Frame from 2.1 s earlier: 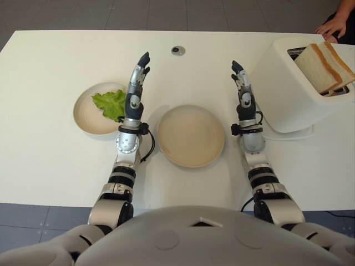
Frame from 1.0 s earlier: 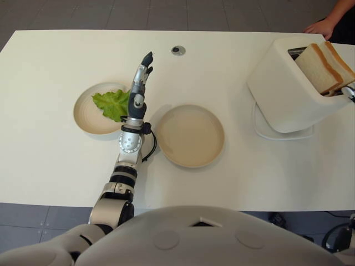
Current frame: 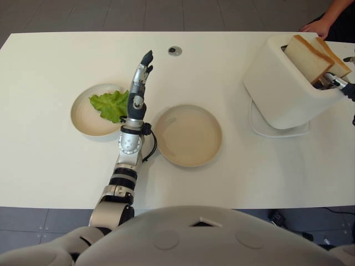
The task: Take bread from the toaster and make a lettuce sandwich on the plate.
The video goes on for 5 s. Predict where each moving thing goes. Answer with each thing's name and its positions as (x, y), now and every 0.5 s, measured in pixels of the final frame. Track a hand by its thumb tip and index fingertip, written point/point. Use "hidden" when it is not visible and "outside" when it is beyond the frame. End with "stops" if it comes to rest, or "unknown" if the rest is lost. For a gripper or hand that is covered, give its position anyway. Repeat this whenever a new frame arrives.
white bread slice: (327, 61) (329, 60) (330, 60) (331, 60) (330, 58) (295, 80) (252, 108) (208, 137) (198, 142) stops
white bread slice: (308, 61) (316, 66) stops
green lettuce leaf: (111, 106) (112, 106) (113, 105) (113, 105) (114, 105) (114, 105) (115, 105) (115, 105) (115, 105) (106, 105) (129, 99)
beige plate: (188, 135) (189, 136) (190, 136) (190, 136) (191, 136) (192, 138) (194, 140) (197, 142) stops
left robot hand: (138, 100)/(151, 50) (137, 100)/(150, 51) (135, 101)/(148, 51) (134, 101)/(146, 51) (133, 102)/(145, 52) (133, 101)/(137, 52) (133, 100)/(128, 52) (134, 98)/(119, 52) (119, 103)/(103, 77) (108, 105)/(103, 89) (134, 105)/(134, 90)
right robot hand: (325, 75)/(344, 60) (339, 60)/(353, 60) (340, 58)/(354, 61) (339, 77)/(354, 67) (338, 76)/(350, 55) (306, 91)/(311, 68) (265, 112)/(265, 89) (224, 133)/(219, 110) (216, 134)/(211, 104) (216, 131)/(213, 100) (217, 128)/(215, 96)
human hand: (322, 39)/(305, 32) (325, 39)/(307, 32) (326, 40)/(308, 33) (326, 40)/(309, 33) (328, 40)/(310, 34) stops

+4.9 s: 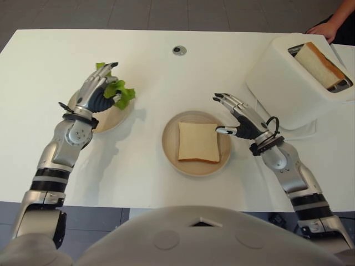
white bread slice: (199, 142) (199, 142) (199, 142) (198, 146) (198, 146) (198, 146) (198, 146) (191, 150) (185, 143) (178, 129) (179, 121)
white bread slice: (318, 67) (318, 67) (318, 67) (318, 67) (328, 43) (264, 73) (210, 120) (198, 141) (192, 135) (186, 119) (188, 112)
green lettuce leaf: (114, 89) (190, 141) (200, 132) (201, 139) (201, 139) (201, 139) (201, 139) (194, 140) (189, 133) (182, 117) (183, 109)
beige plate: (196, 143) (196, 143) (196, 143) (197, 145) (197, 145) (197, 145) (197, 145) (192, 147) (189, 141) (182, 127) (182, 120)
left robot hand: (119, 94)/(117, 79) (191, 147)/(200, 132) (205, 151)/(217, 121) (199, 145)/(216, 110) (168, 125)/(187, 84) (134, 112)/(149, 52) (156, 150)/(183, 94) (181, 183)/(213, 142) (179, 179)/(206, 145) (185, 162)/(197, 139) (180, 186)/(184, 183)
right robot hand: (216, 130)/(213, 98) (222, 121)/(222, 89) (268, 94)/(280, 46) (318, 78)/(342, 66) (336, 56)/(350, 42) (278, 72)/(284, 55) (223, 108)/(226, 96) (204, 131)/(209, 117) (211, 127)/(211, 109) (234, 139)/(219, 108) (211, 193)/(201, 187)

